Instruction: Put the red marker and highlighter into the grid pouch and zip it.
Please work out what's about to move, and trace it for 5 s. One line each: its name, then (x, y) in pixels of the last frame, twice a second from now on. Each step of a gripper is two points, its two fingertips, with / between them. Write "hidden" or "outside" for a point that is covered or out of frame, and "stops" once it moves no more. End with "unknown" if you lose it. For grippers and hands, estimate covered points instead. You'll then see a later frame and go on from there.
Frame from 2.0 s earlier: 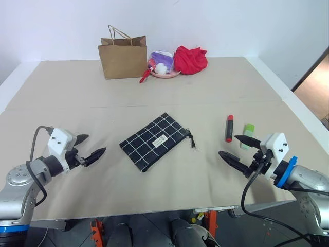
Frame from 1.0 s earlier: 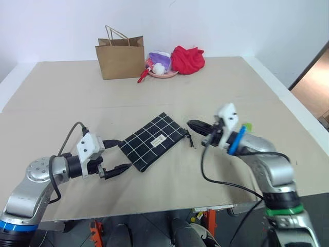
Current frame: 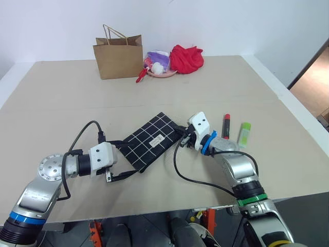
black grid pouch: (154, 142) (154, 142) (154, 142) (153, 140) (156, 133) (156, 129) (160, 131) (162, 131) stops
left gripper: (134, 144)/(138, 170) (129, 139)/(135, 166) (142, 151)/(141, 179) (144, 140)/(144, 163) (143, 149)/(143, 152) (139, 140)/(140, 144) (135, 141)/(135, 145) (137, 142)/(138, 147) (140, 143)/(141, 147) stops
right gripper: (174, 127)/(173, 129) (175, 127)/(174, 130) (175, 127)/(174, 129) (175, 127)/(174, 129) (176, 127)/(174, 129) (178, 117)/(177, 119) (202, 125)/(193, 132) (201, 129)/(188, 137) (197, 132)/(192, 135) stops

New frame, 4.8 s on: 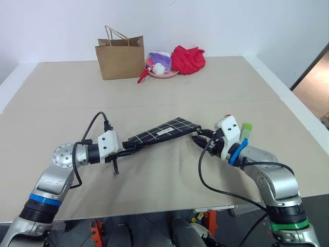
black grid pouch: (163, 132) (163, 132) (163, 132) (164, 131) (166, 130) (166, 129) (168, 132) (170, 134) stops
green highlighter: (245, 136) (245, 136) (245, 136) (245, 136) (245, 136) (245, 136) hidden (249, 137) (251, 138) (252, 139) (255, 140)
right gripper: (197, 131)/(192, 137) (197, 130)/(194, 133) (195, 130)/(194, 132) (186, 131)/(185, 133) (172, 137)/(171, 139) (177, 133)/(168, 145) (211, 136)/(196, 148) (254, 134)/(231, 135) (259, 138)/(242, 137) (256, 143)/(246, 143) (261, 144)/(251, 145)

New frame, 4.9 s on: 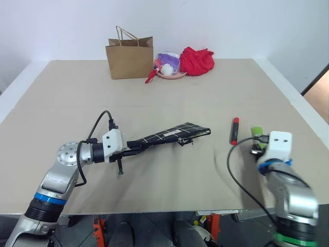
green highlighter: (259, 140) (239, 140) (220, 140) (216, 144) (213, 147) (209, 152) (210, 152) (211, 152) (212, 150) (209, 149) (207, 147)
left gripper: (145, 144)/(147, 148) (146, 145)/(147, 149) (147, 146)/(148, 150) (148, 147)/(149, 151) (149, 147)/(151, 151) (150, 148)/(151, 152) (150, 148)/(151, 153) (150, 149)/(151, 154) (150, 150)/(151, 154) stops
right gripper: (265, 145)/(254, 145) (245, 141)/(239, 147) (226, 136)/(223, 149) (222, 139)/(219, 151) (219, 143)/(217, 156) (216, 149)/(213, 160) (218, 150)/(214, 161) (219, 150)/(215, 161) (219, 148)/(216, 158) (217, 147)/(213, 156) (216, 145)/(212, 154)

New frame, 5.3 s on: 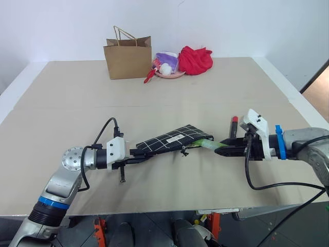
red-capped marker: (234, 130) hidden hidden (234, 130) (234, 130) (226, 127) (228, 116) (225, 137) (221, 143) (209, 147) (194, 141)
green highlighter: (210, 145) (195, 146) (189, 144) (193, 136) (197, 133) (195, 136) (196, 140) hidden hidden hidden hidden
left gripper: (151, 152)/(152, 156) (153, 152)/(154, 157) (153, 153)/(154, 158) (154, 147)/(155, 151) (153, 145)/(154, 149) (153, 147)/(154, 151) (152, 149)/(153, 153) (153, 149)/(154, 153) (153, 150)/(155, 154) stops
right gripper: (219, 143)/(214, 151) (202, 143)/(197, 152) (205, 142)/(200, 158) (235, 131)/(217, 138) (241, 135)/(222, 135) (233, 134)/(225, 136) (240, 119)/(234, 127) (236, 135)/(234, 144) (231, 139)/(231, 149) (218, 142)/(217, 153) (209, 131)/(208, 151)

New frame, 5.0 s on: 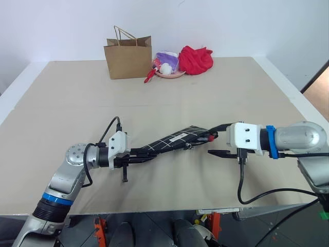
right gripper: (208, 131)/(208, 151) (207, 130)/(205, 155) (191, 138)/(188, 154) (187, 143)/(186, 150) (193, 143)/(192, 155) (182, 144)/(181, 151) (180, 144)/(179, 146) (192, 139)/(192, 141) (202, 135)/(201, 138) (214, 135)/(214, 139) (227, 136)/(226, 140)

